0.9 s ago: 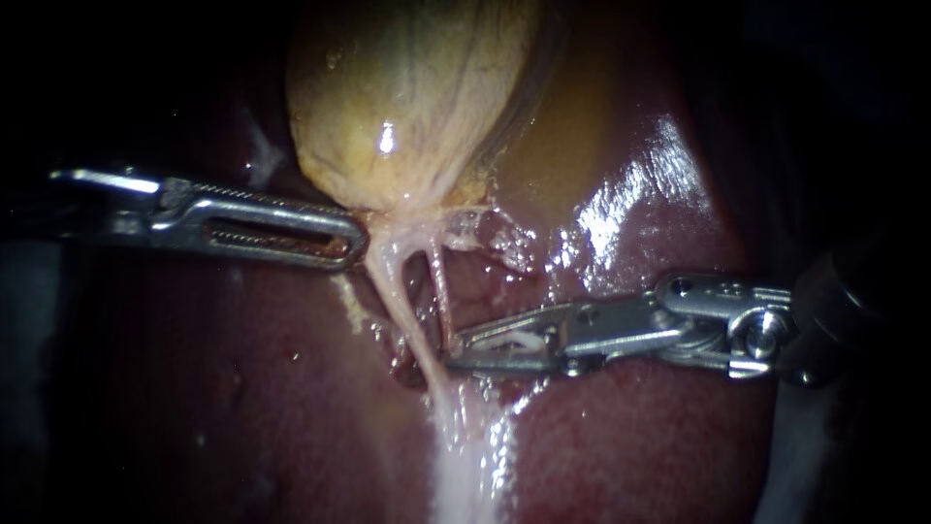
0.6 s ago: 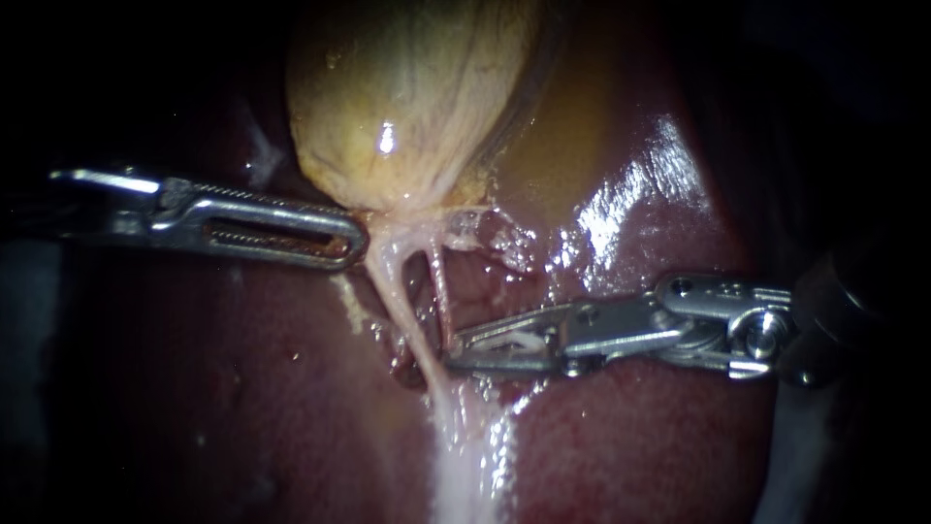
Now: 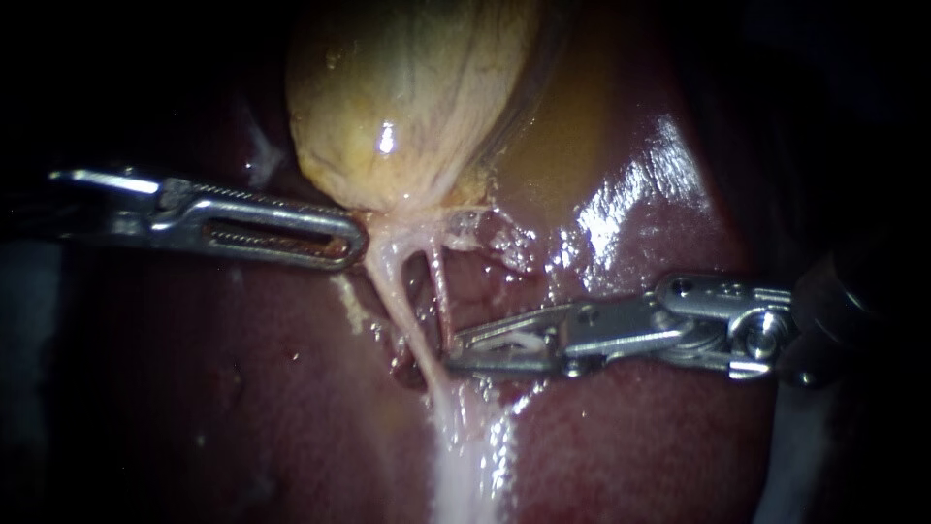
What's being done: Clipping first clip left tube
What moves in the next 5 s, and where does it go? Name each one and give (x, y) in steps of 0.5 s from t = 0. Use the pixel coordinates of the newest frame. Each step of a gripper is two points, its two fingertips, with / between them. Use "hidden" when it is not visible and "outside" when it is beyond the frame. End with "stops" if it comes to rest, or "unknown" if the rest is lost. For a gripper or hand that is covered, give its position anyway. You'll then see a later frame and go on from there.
white surgical clip: (508, 345) (503, 333) (503, 333) (505, 339) (504, 342) (500, 342) (483, 347) (459, 363) (439, 378) (420, 396) (407, 403)
right gripper: (455, 339)/(445, 362) (455, 301)/(447, 376) (455, 301)/(447, 377) (457, 306)/(444, 385) (455, 309)/(442, 390) (451, 309)/(438, 390) (435, 312)/(422, 394) (415, 331)/(401, 411) (396, 350)/(383, 427) (371, 370)/(365, 447) (353, 378)/(351, 454)

